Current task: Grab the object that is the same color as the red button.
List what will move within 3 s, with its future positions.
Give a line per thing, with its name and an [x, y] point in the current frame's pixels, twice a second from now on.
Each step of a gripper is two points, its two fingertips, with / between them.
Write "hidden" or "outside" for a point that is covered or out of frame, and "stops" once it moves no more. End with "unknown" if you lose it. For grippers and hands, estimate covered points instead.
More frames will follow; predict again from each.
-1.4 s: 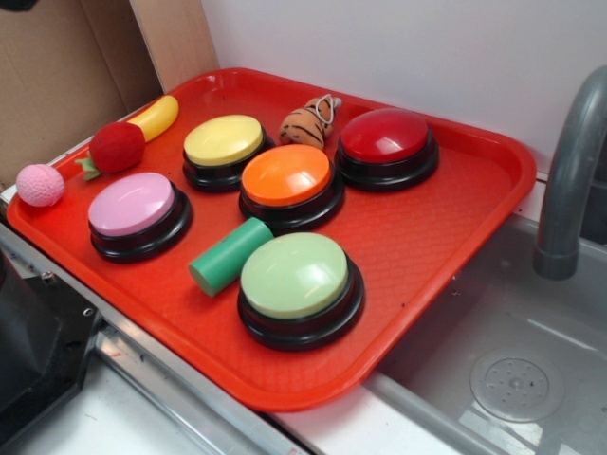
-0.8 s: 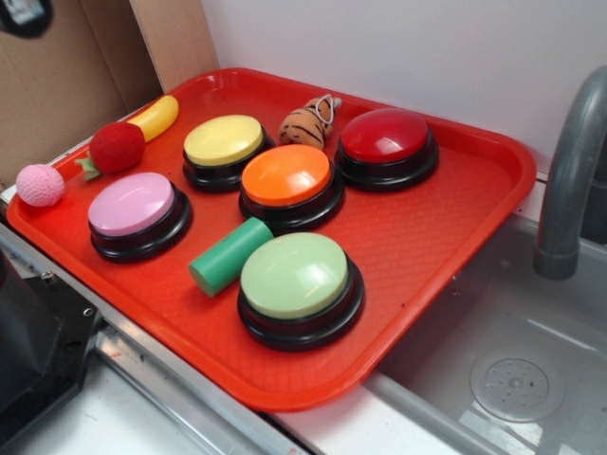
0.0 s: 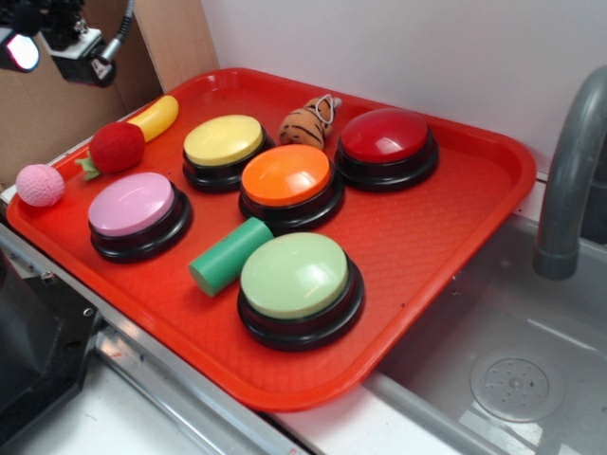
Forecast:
red plush strawberry: [115, 149] [115, 149] [113, 149] [109, 150] [105, 140] [102, 114] [100, 98]
robot's right gripper: [31, 71]/[95, 83] [57, 109]/[118, 114] [80, 155]/[137, 158] [93, 163]/[133, 164] [95, 163]/[129, 164] [91, 131]/[127, 130] [108, 105]/[143, 104]

